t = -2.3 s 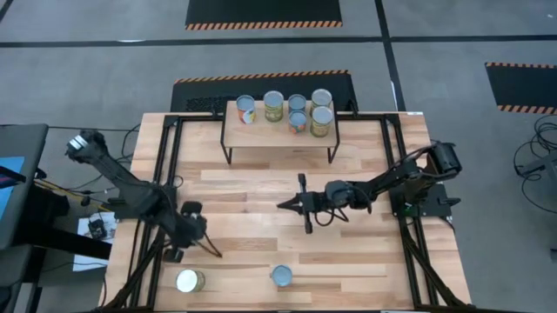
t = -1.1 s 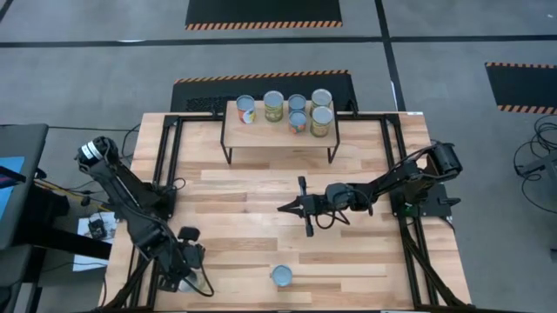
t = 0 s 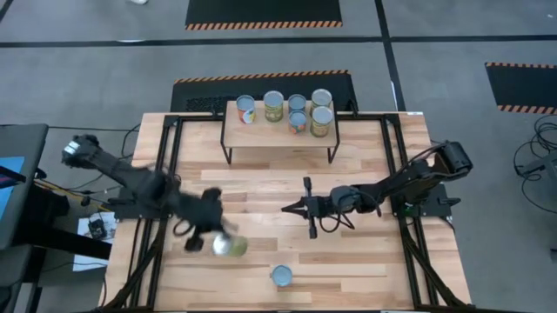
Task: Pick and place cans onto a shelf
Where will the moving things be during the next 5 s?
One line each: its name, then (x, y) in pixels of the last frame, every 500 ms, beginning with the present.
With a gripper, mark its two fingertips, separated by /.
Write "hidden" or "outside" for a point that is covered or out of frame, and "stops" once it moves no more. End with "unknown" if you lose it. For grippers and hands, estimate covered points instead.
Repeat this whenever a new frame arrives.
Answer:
large yellow-green can: (230, 246) (257, 165) (272, 134) (273, 126) stops
robot's left gripper: (225, 231)/(225, 231) (247, 148)/(247, 148) (267, 118)/(267, 118) (266, 114)/(266, 114) (266, 110)/(267, 111) (266, 104)/(267, 106) (259, 123)/(259, 123) (263, 136)/(263, 136) (272, 137)/(272, 137) (270, 135)/(270, 135) (257, 200)/(257, 200)

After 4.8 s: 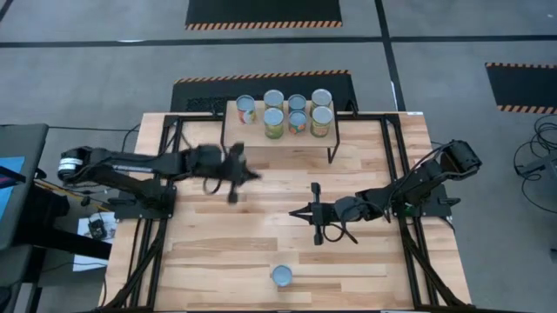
small green and red can: (281, 276) (281, 276) (281, 276) (281, 275) (281, 275) (280, 271) (279, 270) (282, 270) (281, 270) (281, 260) (289, 249)
robot's left gripper: (262, 177)/(262, 177) (254, 215)/(254, 215) (252, 216)/(252, 216) (251, 216)/(251, 216) (251, 216)/(251, 216) (251, 219)/(251, 219) (249, 222)/(249, 222) (249, 232)/(249, 232) (253, 252)/(251, 257) (260, 249)/(257, 258) (266, 243)/(264, 253)
robot's right gripper: (289, 215)/(289, 214) (291, 243)/(290, 240) (282, 269)/(283, 260) (282, 268)/(283, 261) (280, 266)/(282, 260) (277, 271)/(278, 264) (278, 272)/(279, 265) (296, 285)/(296, 284) (292, 293)/(292, 292) (286, 284)/(286, 284) (284, 281)/(284, 280)

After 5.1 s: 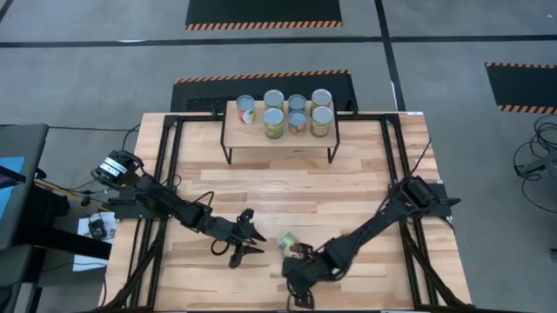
small green and red can: (291, 247) (302, 235) (282, 229) (279, 228) (279, 227) (278, 226) (276, 225) (269, 218) (267, 211) (264, 198) hidden
robot's left gripper: (267, 242)/(264, 252) (269, 234)/(267, 243) (268, 227)/(267, 236) (266, 228)/(264, 239) (262, 237)/(260, 245) (263, 243)/(262, 248) (265, 247)/(264, 251) (266, 245)/(265, 248) (256, 250)/(254, 253) (238, 237)/(236, 240) (237, 236)/(235, 240)
robot's right gripper: (290, 283)/(290, 282) (330, 242)/(330, 242) (306, 235)/(306, 234) (295, 230)/(295, 230) (298, 216)/(298, 216) (293, 215)/(294, 211) (286, 229)/(286, 218) (276, 227)/(276, 226) (280, 220)/(280, 219) (284, 199)/(283, 198) (287, 199)/(286, 197)

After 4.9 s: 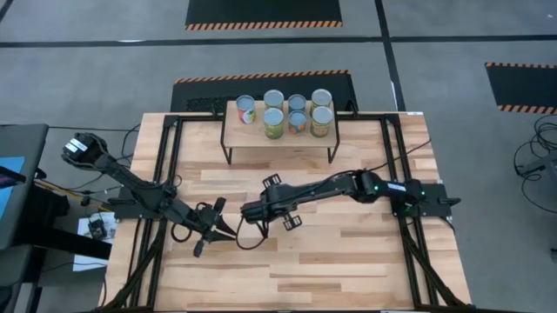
small green and red can: hidden hidden hidden (265, 209) (265, 209) (265, 209) (265, 209) (261, 198) (248, 141) (245, 126) (246, 126)
robot's left gripper: (237, 236)/(235, 240) (237, 236)/(235, 240) (237, 236)/(235, 240) (238, 233)/(237, 237) (244, 222)/(243, 226) (251, 213)/(249, 220) (262, 212)/(260, 220) (262, 212)/(262, 213) (246, 147)/(246, 147) (246, 126)/(246, 126) (248, 127)/(248, 128)
robot's right gripper: (286, 198)/(286, 197) (286, 200)/(284, 197) (286, 201)/(283, 196) (281, 205)/(279, 196) (274, 221)/(274, 220) (280, 224)/(280, 224) (283, 230)/(283, 230) stops

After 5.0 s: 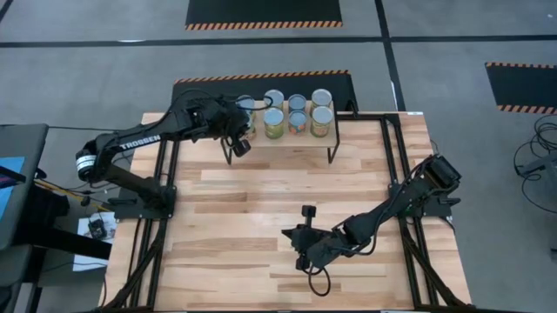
robot's left gripper: (248, 127)/(248, 128) (251, 127)/(252, 129) (250, 125)/(252, 129) (250, 123)/(252, 127) (243, 131)/(244, 133) (235, 166)/(235, 166) (226, 180)/(226, 180) (219, 182)/(219, 182) (213, 179)/(213, 179) (217, 180)/(217, 180) (217, 182)/(217, 182)
robot's right gripper: (282, 232)/(282, 231) (282, 232)/(282, 231) (282, 232)/(282, 232) (282, 232)/(282, 231) (285, 234)/(285, 233) (291, 217)/(291, 216) (318, 195)/(318, 195) (339, 185)/(339, 185) (351, 181)/(351, 181) (348, 172)/(348, 171) (349, 164)/(349, 162)

